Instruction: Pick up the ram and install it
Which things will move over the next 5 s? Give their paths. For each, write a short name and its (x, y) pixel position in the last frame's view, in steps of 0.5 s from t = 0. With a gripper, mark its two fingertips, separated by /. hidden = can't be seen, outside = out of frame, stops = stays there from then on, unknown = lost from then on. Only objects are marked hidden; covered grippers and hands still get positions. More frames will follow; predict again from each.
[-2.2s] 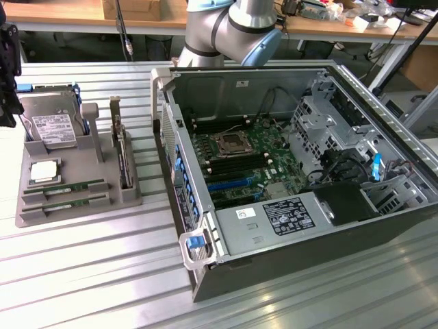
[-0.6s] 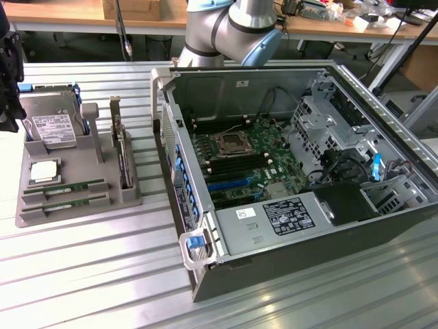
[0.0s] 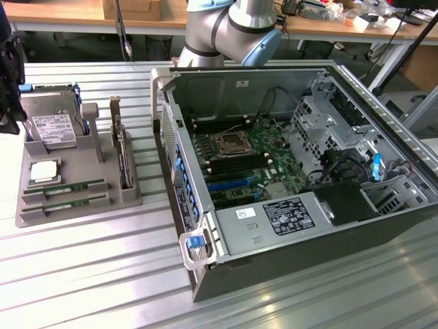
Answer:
gripper: (17, 119)/(12, 130) (18, 121)/(12, 132) (20, 124)/(14, 134) (21, 126)/(15, 137) (22, 128)/(16, 139) (23, 130)/(17, 140) (24, 132)/(18, 142) (25, 134)/(20, 145) (26, 136)/(21, 147) stops

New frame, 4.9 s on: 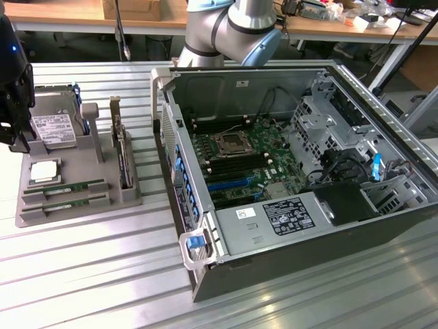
gripper: (27, 139)/(22, 149) (28, 140)/(23, 151) (29, 142)/(24, 152) (30, 144)/(25, 154) (31, 145)/(26, 156) (31, 146)/(26, 157) (32, 148)/(27, 158) (32, 149)/(28, 159) (33, 150)/(28, 160) (35, 151)/(31, 161) (38, 152)/(34, 162)

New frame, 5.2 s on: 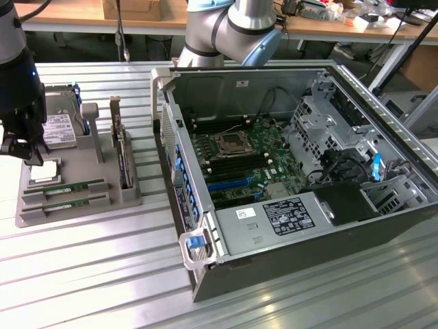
gripper: (40, 152)/(36, 162) (41, 155)/(38, 165) (41, 157)/(39, 167) (44, 159)/(42, 169) (45, 161)/(44, 172) (47, 163)/(45, 174) (49, 165)/(48, 175) (51, 166)/(50, 176) (52, 167)/(51, 177) stops

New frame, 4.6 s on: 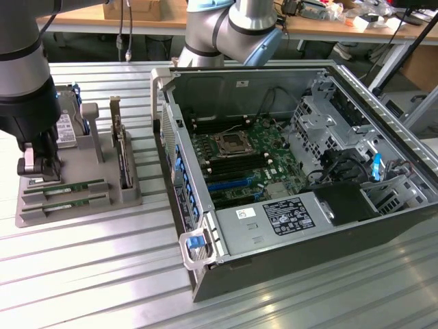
gripper: (54, 168)/(53, 178) (54, 169)/(53, 179) (55, 170)/(54, 180) (55, 170)/(54, 181) (56, 171)/(55, 181) (57, 172)/(55, 182) (57, 173)/(56, 183) (57, 173)/(56, 183) (59, 174)/(58, 184) (61, 175)/(60, 185) (61, 178)/(60, 188)

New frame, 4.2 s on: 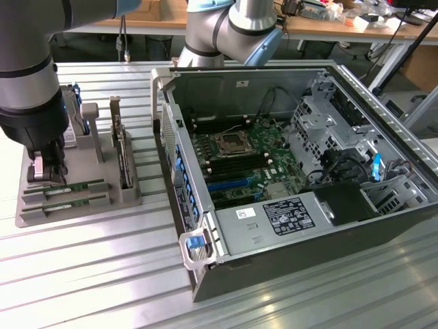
gripper: (60, 174)/(59, 184) (61, 176)/(60, 186) (62, 179)/(61, 189) (62, 180)/(61, 190) (63, 181)/(62, 191) (63, 182)/(62, 191) (64, 183)/(63, 193) (64, 184)/(64, 194) (65, 186)/(64, 195) (65, 188)/(65, 197) (65, 190)/(65, 200)

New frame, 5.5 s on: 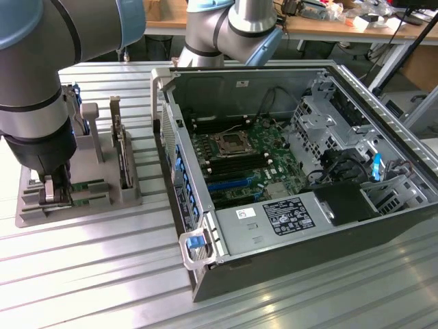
gripper: (66, 193)/(66, 203) (67, 196)/(67, 205) (69, 196)/(70, 206) (70, 196)/(70, 205) (70, 197)/(71, 207) (68, 198)/(69, 207) (69, 199)/(69, 209) (69, 199)/(69, 209) (69, 203)/(69, 205) stops

